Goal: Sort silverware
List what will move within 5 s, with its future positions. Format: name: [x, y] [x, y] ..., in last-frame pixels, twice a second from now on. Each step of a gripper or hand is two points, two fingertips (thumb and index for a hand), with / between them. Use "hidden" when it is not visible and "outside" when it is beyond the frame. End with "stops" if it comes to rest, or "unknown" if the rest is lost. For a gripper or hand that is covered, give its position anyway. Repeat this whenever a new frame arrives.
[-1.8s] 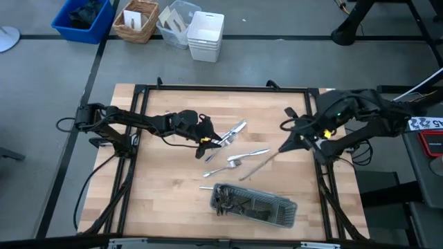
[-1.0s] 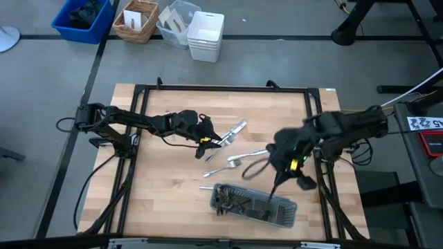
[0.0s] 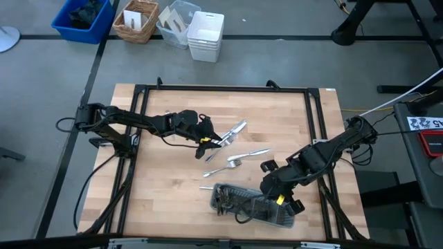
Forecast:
robot's left gripper: [222, 141]/[221, 146] [222, 141]/[221, 146] [222, 141]/[221, 146] [220, 132]/[220, 137] [219, 137]/[218, 142] [207, 162]/[206, 168] [216, 165]/[215, 171] [216, 168]/[215, 173] [215, 166]/[214, 172] [211, 166]/[210, 171] [210, 168]/[210, 169]
robot's right gripper: [271, 199]/[270, 197] [271, 197]/[269, 194] [273, 184]/[272, 182] [275, 156]/[274, 153] [266, 139]/[265, 136] [251, 143]/[250, 140] [250, 145]/[250, 143] stops

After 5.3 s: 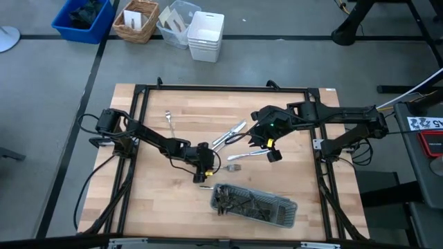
silver fork: [223, 168] [223, 167] [222, 166] [225, 160] [230, 152] [234, 146] [236, 146] [236, 146] [236, 146] [235, 146] [246, 160]
robot's left gripper: [211, 168]/[211, 169] [212, 165]/[212, 165] [212, 164]/[212, 164] [215, 158]/[215, 159] [221, 152]/[221, 152] [227, 147]/[227, 147] [231, 145]/[231, 145] [231, 145]/[231, 145] [231, 145]/[231, 145] [230, 143]/[230, 145] [219, 140]/[219, 144]
robot's right gripper: [250, 147]/[249, 144] [250, 147]/[249, 144] [250, 147]/[249, 144] [250, 147]/[249, 144] [250, 142]/[248, 135] [251, 145]/[249, 135] [250, 150]/[247, 140] [252, 153]/[249, 143] [252, 149]/[252, 147] [255, 149]/[255, 149] [261, 152]/[261, 152]

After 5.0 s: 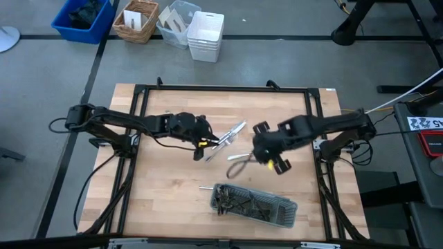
silver fork: [246, 160] [246, 159] [248, 168] [237, 155] [222, 150] [212, 156] [210, 159] [208, 162] [207, 166] [207, 170] [205, 171]
robot's left gripper: [219, 140]/[219, 144] [221, 141]/[221, 144] [227, 137]/[227, 141] [228, 136]/[227, 139] [228, 127]/[227, 131] [226, 142]/[224, 145] [225, 145]/[223, 148] [224, 148]/[222, 151] [223, 151]/[221, 154] stops
robot's right gripper: [261, 152]/[261, 152] [267, 158]/[267, 158] [267, 163]/[267, 163] [253, 148]/[253, 148] [236, 144]/[236, 144] [225, 147]/[225, 147] [222, 151]/[222, 151] [223, 156]/[223, 156] [221, 157]/[221, 157] stops

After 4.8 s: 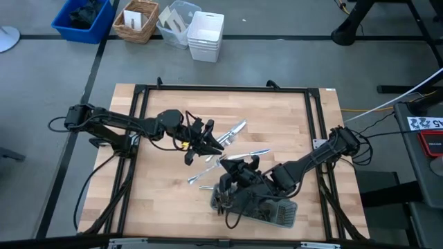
silver fork: [207, 170] [203, 172] [201, 170] [201, 171] [204, 173] [208, 165] [216, 167] [227, 179] [234, 189] [235, 197] [237, 203]
robot's left gripper: [223, 150]/[222, 154] [223, 153]/[221, 157] [222, 155]/[220, 159] [221, 158]/[221, 158] [221, 158]/[221, 158] [222, 150]/[222, 150] [222, 142]/[222, 142] [220, 166]/[220, 166] [239, 179]/[239, 180] [246, 189]/[246, 189] [243, 200]/[243, 201]
robot's right gripper: [222, 160]/[221, 160] [218, 161]/[218, 161] [215, 158]/[215, 158] [215, 157]/[215, 157] [217, 158]/[213, 159] [220, 159]/[216, 158] [241, 143]/[241, 138] [256, 125]/[260, 119] [260, 115]/[263, 108] [263, 113]/[265, 107] [264, 108]/[267, 102]

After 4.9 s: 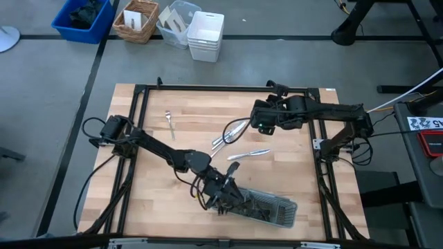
hand on the right: outside outside outside outside outside outside outside [3, 71]/[28, 75] [1, 71]/[6, 85] outside outside
robot's left gripper: [244, 199]/[244, 200] [243, 201]/[243, 201] [246, 197]/[243, 201] [239, 182]/[237, 187] [219, 152]/[218, 156] [210, 139]/[209, 143] [209, 146]/[209, 149] [219, 136]/[219, 139] [217, 137]/[217, 140] stops
robot's right gripper: [265, 107]/[267, 101] [263, 114]/[265, 107] [263, 114]/[265, 107] [267, 124]/[268, 117] [261, 127]/[261, 120] [243, 125]/[244, 118] [237, 128]/[236, 122] [240, 132]/[239, 127] [234, 133]/[233, 127] [232, 129]/[232, 123] [233, 129]/[232, 124]

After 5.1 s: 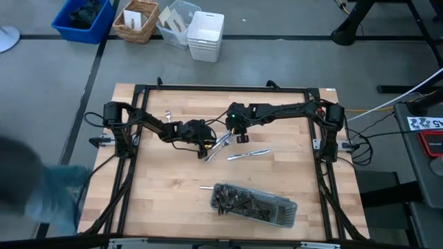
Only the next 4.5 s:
robot's right gripper: [233, 129]/[232, 124] [232, 127]/[232, 122] [229, 125]/[229, 120] [226, 129]/[226, 124] [229, 132]/[229, 128] [230, 132]/[230, 130] [228, 138]/[228, 136] stops

